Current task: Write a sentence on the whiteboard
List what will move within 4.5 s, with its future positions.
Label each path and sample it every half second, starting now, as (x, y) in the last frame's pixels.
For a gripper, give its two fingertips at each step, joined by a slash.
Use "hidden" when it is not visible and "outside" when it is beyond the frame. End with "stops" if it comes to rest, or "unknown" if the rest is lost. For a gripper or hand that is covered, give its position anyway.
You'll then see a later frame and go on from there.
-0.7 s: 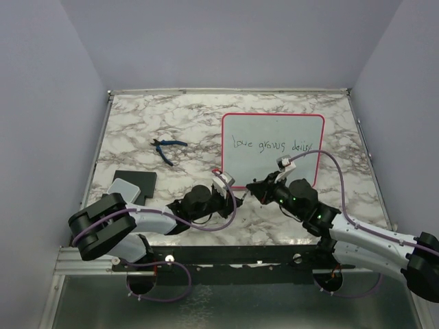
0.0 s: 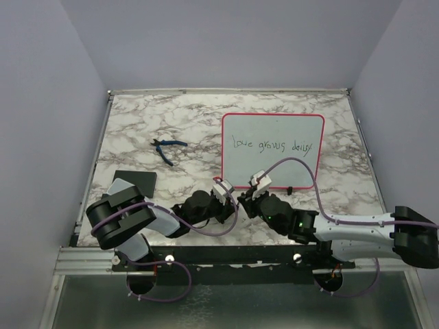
white marker with black cap: (240, 200) (238, 200) hidden hidden (244, 209) (233, 214) stops
robot's left gripper: (237, 205)/(238, 206) (237, 204)/(237, 205) (233, 193)/(242, 202) (222, 191)/(236, 202) (199, 173)/(217, 173) (184, 155)/(204, 154) (177, 154)/(199, 155) (155, 151)/(178, 148) (127, 138)/(153, 131) (119, 140)/(147, 133)
robot's right gripper: (239, 197)/(239, 197) (236, 196)/(236, 196) (239, 193)/(240, 193) (250, 183)/(251, 183) (243, 198)/(244, 198) (229, 202)/(231, 201) (220, 201)/(231, 195) (236, 166)/(259, 162) (303, 131)/(328, 138) (322, 132)/(348, 142)

